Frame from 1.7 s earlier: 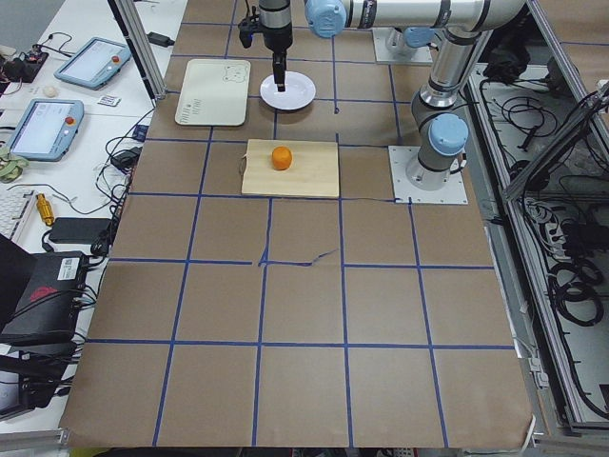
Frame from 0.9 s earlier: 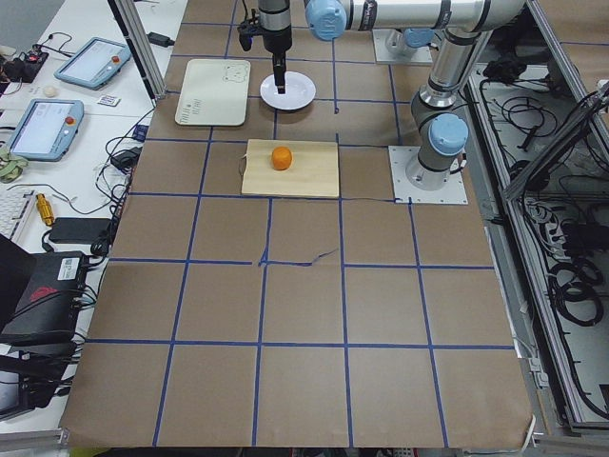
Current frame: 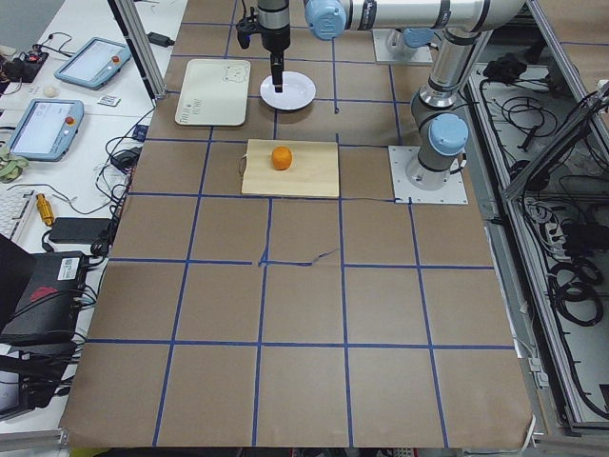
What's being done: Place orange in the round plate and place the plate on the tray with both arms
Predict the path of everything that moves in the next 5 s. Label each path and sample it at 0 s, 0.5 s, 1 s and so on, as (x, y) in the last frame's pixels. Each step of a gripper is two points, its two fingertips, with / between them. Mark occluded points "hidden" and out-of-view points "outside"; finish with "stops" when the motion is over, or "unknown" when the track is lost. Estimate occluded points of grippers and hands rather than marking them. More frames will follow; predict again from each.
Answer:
orange: (282, 158) (282, 158) (282, 158) (282, 158) (282, 158) (282, 158) (282, 158) (282, 158) (282, 157) (277, 153) (269, 138)
robot's left gripper: (280, 93)/(280, 74) (279, 93)/(279, 73) (274, 95)/(274, 75) (264, 112)/(264, 92) (266, 141)/(263, 121) (273, 153)/(268, 133) (278, 163)/(276, 142) (280, 167)/(278, 147) (281, 168)/(279, 149) (279, 165)/(277, 149) (264, 148)/(259, 133)

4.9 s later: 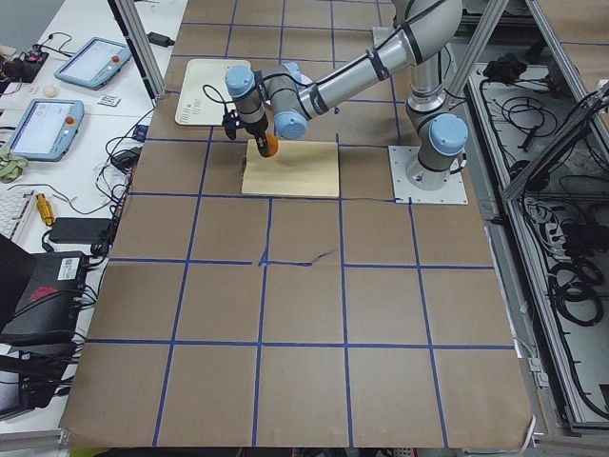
orange: (268, 146) (271, 118) (273, 90) (277, 84) (281, 86) stops
robot's left gripper: (268, 156)/(264, 140) (261, 123)/(255, 107) (274, 94)/(266, 80) (283, 91)/(275, 78) (289, 92)/(281, 80) (288, 92)/(280, 80) (280, 87)/(270, 70) (264, 96)/(257, 78) (257, 108)/(250, 88) (259, 101)/(251, 81) (267, 105)/(263, 85)
robot's right gripper: outside outside outside outside outside outside (271, 5)/outside (270, 30)/(273, 23) (281, 62)/(284, 58) (286, 75)/(290, 72) (289, 81)/(293, 79)

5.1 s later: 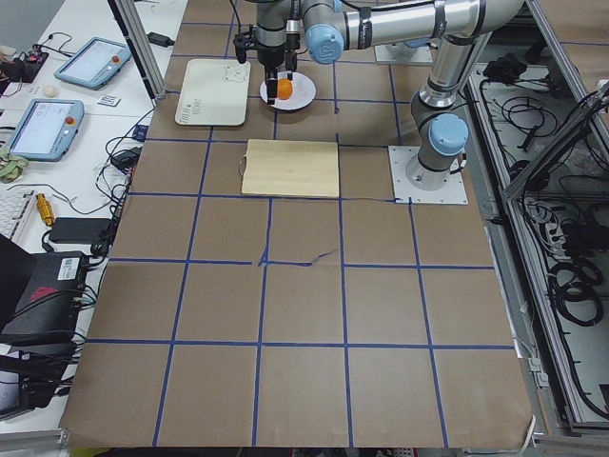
orange: (285, 88) (285, 88) (282, 87) (275, 83) (259, 83) (236, 84) (213, 85) stops
round white plate: (287, 90) (287, 90) (285, 89) (279, 85) (263, 83) (241, 85) (219, 86) stops
robot's left gripper: (271, 105)/(269, 85) (281, 104)/(280, 84) (281, 103)/(280, 83) (283, 102)/(282, 82) (283, 101)/(284, 81) stops
robot's right gripper: (290, 82)/(293, 80) (291, 84)/(294, 83) (292, 86)/(293, 85) (289, 83)/(290, 83) (264, 72)/(265, 72) (232, 76)/(233, 75) (228, 78)/(230, 78) (217, 65)/(224, 62) (226, 29)/(232, 19) outside outside

